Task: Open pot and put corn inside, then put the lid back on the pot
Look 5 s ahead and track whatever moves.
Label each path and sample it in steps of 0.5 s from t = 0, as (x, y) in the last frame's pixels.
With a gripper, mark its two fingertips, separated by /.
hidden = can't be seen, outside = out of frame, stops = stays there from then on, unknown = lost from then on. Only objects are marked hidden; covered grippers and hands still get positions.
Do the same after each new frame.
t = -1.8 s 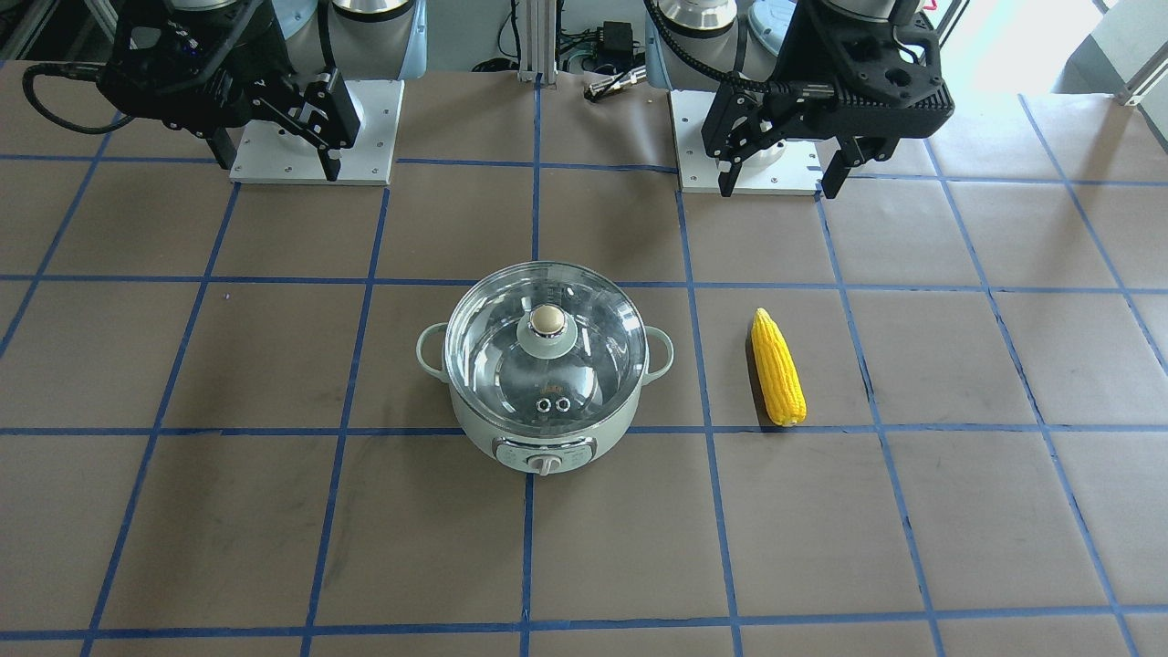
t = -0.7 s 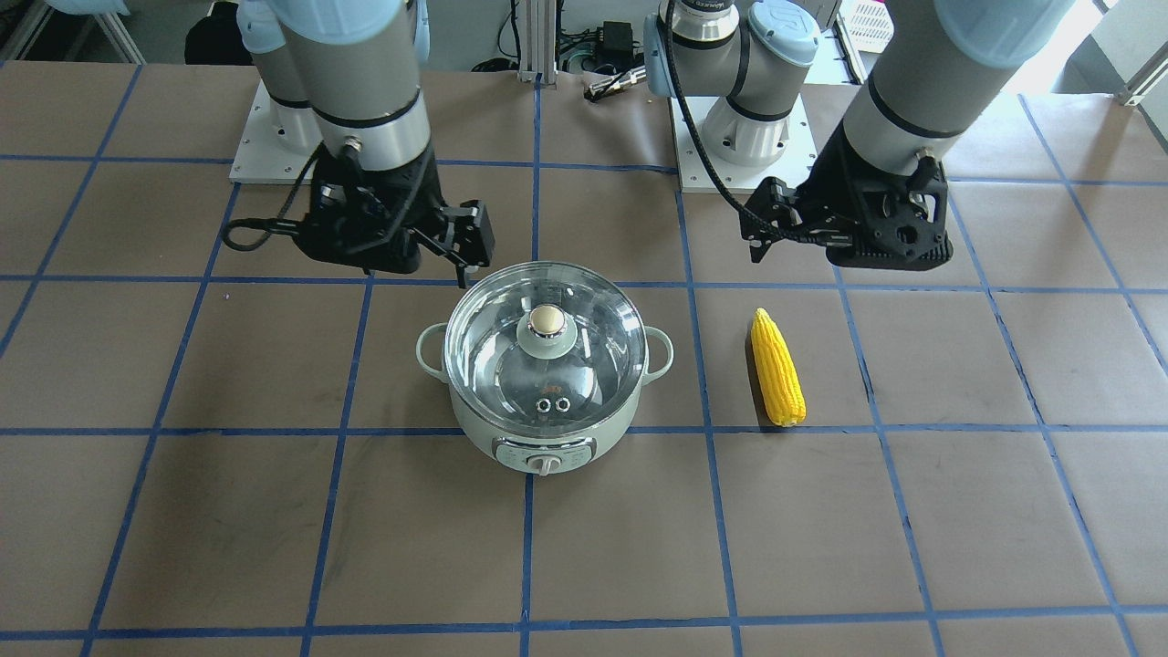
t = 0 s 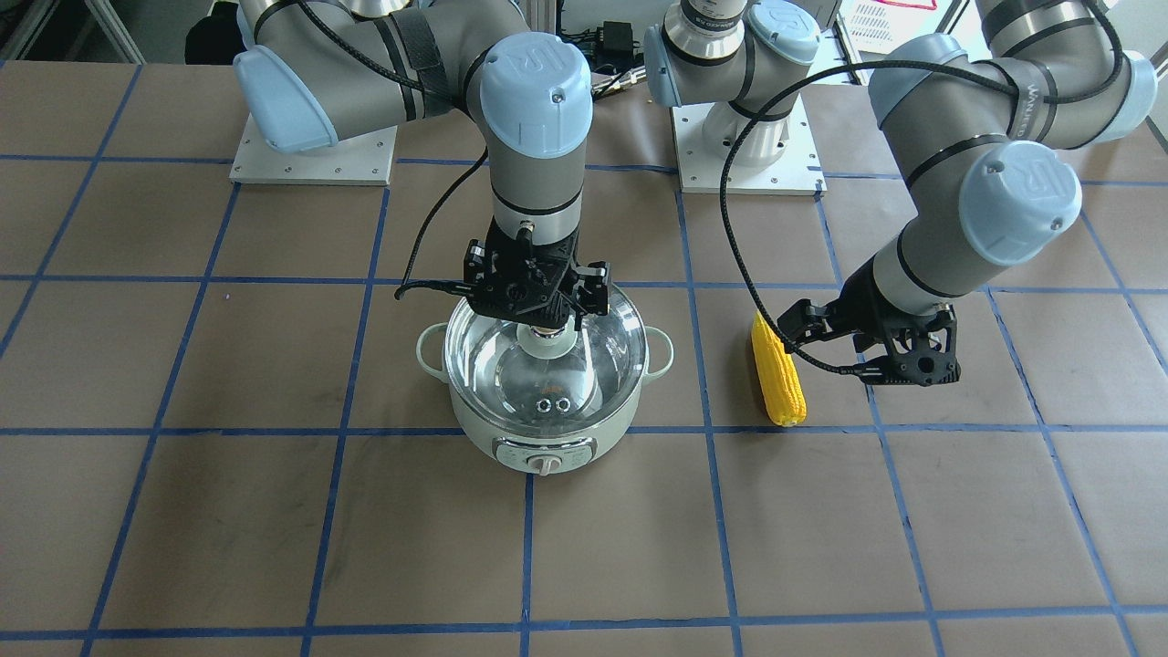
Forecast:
glass pot lid with knob: (546, 343) (543, 343) (522, 326) (483, 294) (445, 262) (357, 229) (255, 199) stops
yellow corn cob: (777, 369) (777, 369) (778, 369) (779, 369) (781, 369) (789, 336) (786, 296) (699, 319) (612, 343) (546, 362) (548, 366)
robot's left gripper: (852, 349)/(788, 351) (836, 371)/(775, 375) (823, 395)/(764, 400) (806, 390)/(754, 394) (795, 397)/(767, 398) (803, 368)/(782, 369) (799, 310)/(775, 310) (705, 325)/(677, 323) (612, 342)/(584, 339) (560, 360)/(534, 357) (563, 357)/(538, 354)
robot's right gripper: (568, 327)/(493, 312) (563, 332)/(501, 319) (552, 333)/(512, 325) (555, 325)/(515, 317) (510, 264)/(466, 255) (326, 177)/(274, 169) (260, 165)/(205, 159) (257, 165)/(202, 159) (259, 166)/(204, 160) stops

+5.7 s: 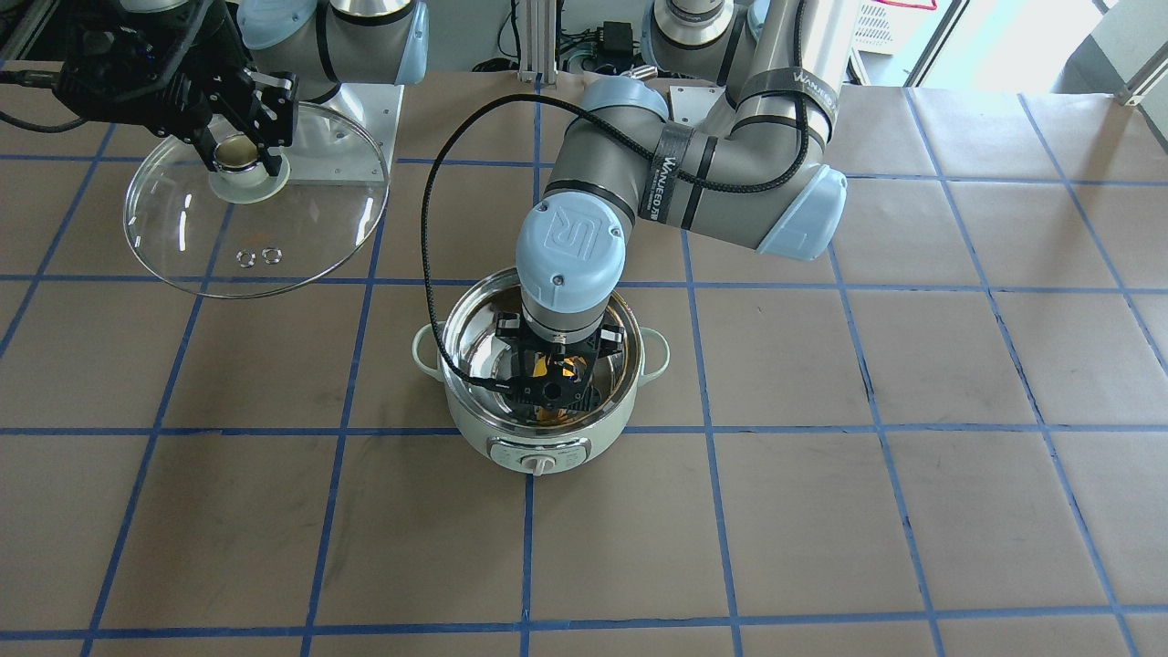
glass pot lid with knob: (257, 201) (257, 201) (257, 201) (259, 204) (261, 209) (316, 238) (458, 309) (521, 336) (545, 343) stops
robot's left gripper: (568, 362)/(544, 359) (563, 371)/(538, 368) (560, 379)/(535, 377) (573, 383)/(515, 377) (582, 371)/(505, 361) (727, 354)/(645, 348) (865, 290)/(776, 295) (883, 256)/(792, 263) (879, 257)/(788, 266) (888, 259)/(796, 269) (890, 261)/(798, 271)
robot's right gripper: (265, 168)/(211, 162) (265, 168)/(211, 162) (265, 168)/(211, 163) (266, 168)/(212, 163) (267, 171)/(213, 166) (326, 210)/(275, 204) (484, 283)/(439, 275) (535, 322)/(493, 313) (558, 329)/(518, 320) stops

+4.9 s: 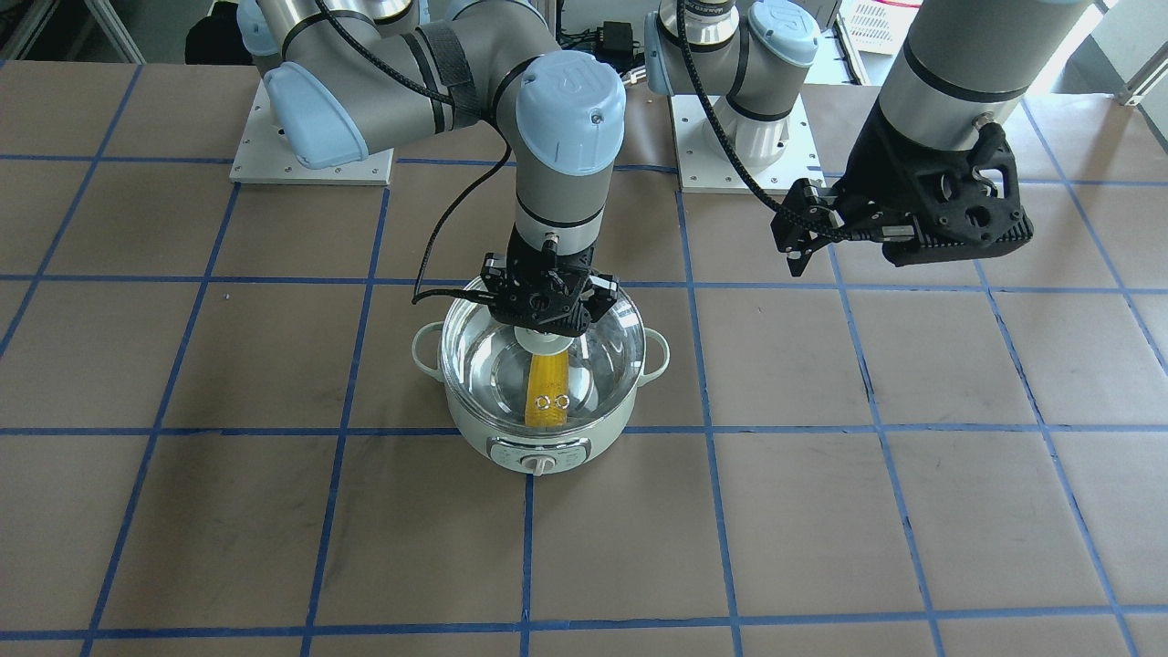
robot's right gripper: (557, 332)/(518, 323) (557, 332)/(517, 324) (558, 332)/(517, 323) (562, 333)/(512, 322) (578, 347)/(514, 334) (572, 366)/(507, 352) (554, 364)/(486, 354) (565, 352)/(495, 343) (546, 345)/(475, 338) stops

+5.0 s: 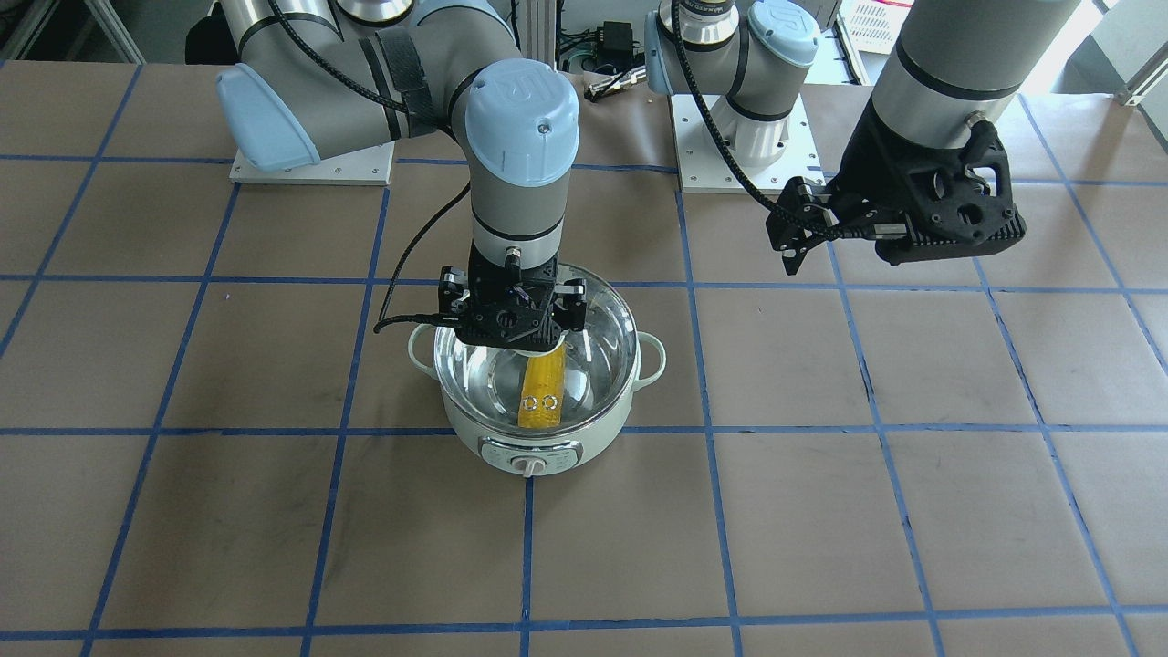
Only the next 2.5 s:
robot's right gripper: (540, 344)/(467, 336) (542, 342)/(465, 334) (544, 335)/(464, 326) (518, 309)/(432, 298) (420, 251)/(325, 242) (342, 199)/(242, 189)

